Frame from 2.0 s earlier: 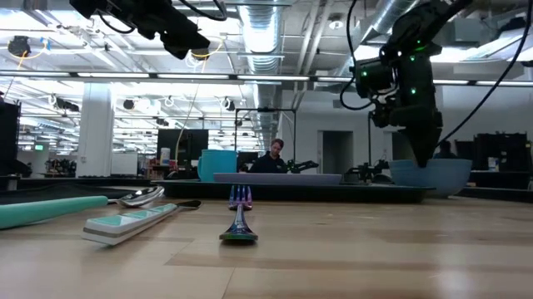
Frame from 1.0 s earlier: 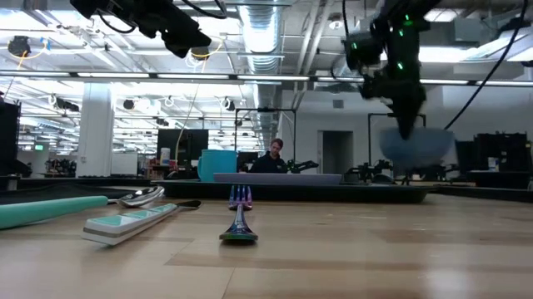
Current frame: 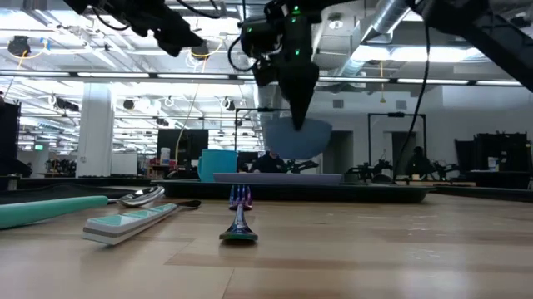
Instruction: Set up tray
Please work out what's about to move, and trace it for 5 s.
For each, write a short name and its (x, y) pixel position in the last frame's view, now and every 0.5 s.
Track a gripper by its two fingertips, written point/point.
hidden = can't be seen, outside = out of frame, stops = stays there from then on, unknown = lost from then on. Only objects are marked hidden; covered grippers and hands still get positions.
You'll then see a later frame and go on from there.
light blue bowl: (297, 138) (279, 148) (277, 147) (280, 155) (281, 162) stops
robot's left gripper: (201, 42)/(189, 30) (184, 38)/(171, 26) (185, 40)/(173, 28) (185, 40)/(173, 28) (185, 40)/(173, 28) (185, 40)/(173, 28) (185, 40)/(173, 28) (183, 54)/(170, 43) (208, 93)/(202, 80) (54, 102)/(30, 59) outside
robot's right gripper: (298, 131)/(298, 131) (281, 141)/(281, 141) (280, 140)/(280, 140) (283, 150)/(283, 150) (284, 157)/(284, 157) (282, 157)/(281, 157) (283, 139)/(281, 139) (294, 89)/(293, 92) (311, 15)/(308, 22) (315, 3)/(311, 11) (315, 4)/(311, 12)

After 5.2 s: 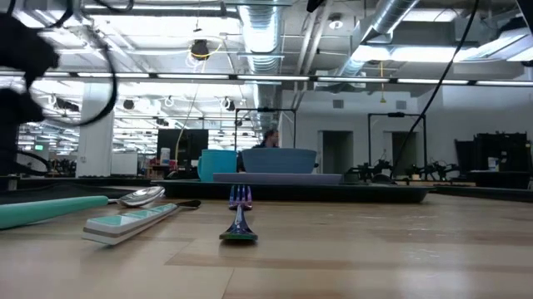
black cloth napkin: (54, 194) (54, 194) (54, 194) (54, 194) (54, 194) (35, 192) (57, 108) (172, 37) (171, 38) (174, 39) (190, 44)
robot's left gripper: outside outside outside outside outside outside (25, 3)/(24, 3) outside outside outside outside
robot's right gripper: (315, 4)/(311, 12) (315, 4)/(311, 12) (313, 12)/(309, 19) (312, 12)/(309, 19) (311, 11)/(308, 18) (311, 12)/(308, 18) (314, 9)/(310, 16) outside/(313, 2) (317, 79)/(310, 86) (273, 24)/(266, 32) outside

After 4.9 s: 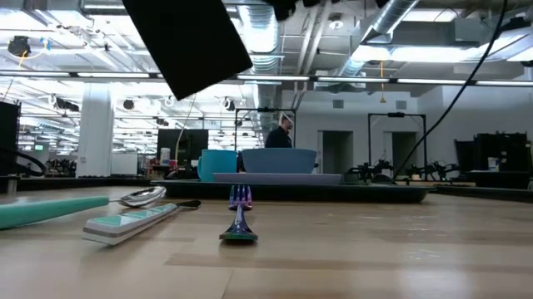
black cloth napkin: (188, 41) (196, 56) (226, 56) (229, 57) (227, 59) (242, 55) (240, 55) (232, 63) (264, 70) (311, 79) (357, 88)
robot's right gripper: outside outside outside outside outside outside outside outside outside outside (342, 32)/(342, 32)

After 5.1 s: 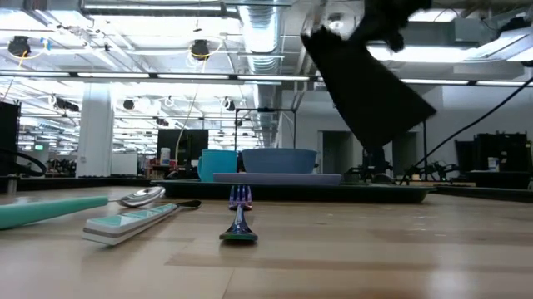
black cloth napkin: (366, 90) (386, 147) (390, 123) (392, 110) (385, 139) (343, 115) (398, 133) (395, 165) (392, 172) (388, 175) (383, 181)
robot's right gripper: (346, 49)/(346, 49) (356, 107)/(356, 107) (345, 28)/(345, 28) (349, 40)/(349, 40) (349, 87)/(349, 87) (324, 52)/(324, 52) (335, 64)/(335, 64) (360, 128)/(360, 128) (368, 145)/(368, 145) (375, 159)/(375, 159) (356, 173)/(356, 173)

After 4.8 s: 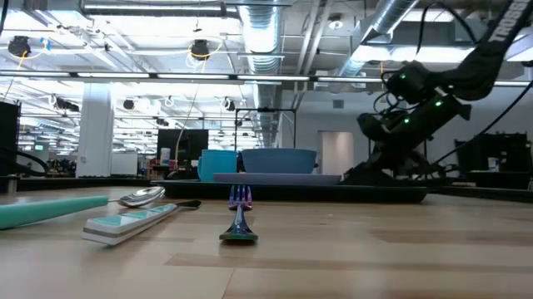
robot's right gripper: (363, 171)/(363, 171) (358, 173)/(358, 173) (364, 179)/(364, 179) (361, 178)/(364, 179) (357, 176)/(367, 180) (346, 169)/(358, 173) (361, 179)/(371, 181) (363, 173)/(371, 175) (355, 121)/(362, 128) (328, 20)/(331, 41) (256, 30)/(270, 50)

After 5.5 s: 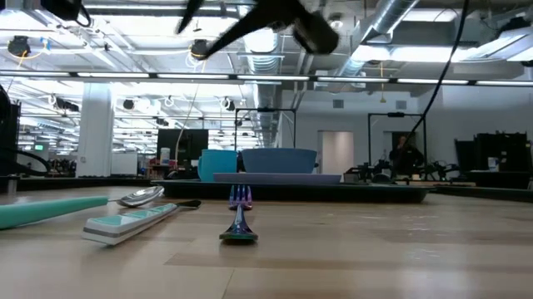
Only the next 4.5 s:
iridescent metal fork: (240, 213) (240, 213) (240, 213) (240, 213) (240, 213) (240, 213) (244, 213) (249, 215) (281, 183) (331, 128)
robot's right gripper: (182, 39)/(203, 59) (214, 99)/(237, 111) (233, 125)/(256, 135) (221, 141)/(245, 150) (223, 166)/(248, 173) (233, 191)/(257, 196) (228, 222)/(254, 227) (244, 230)/(246, 230) (259, 206)/(260, 206) (309, 141)/(310, 141)

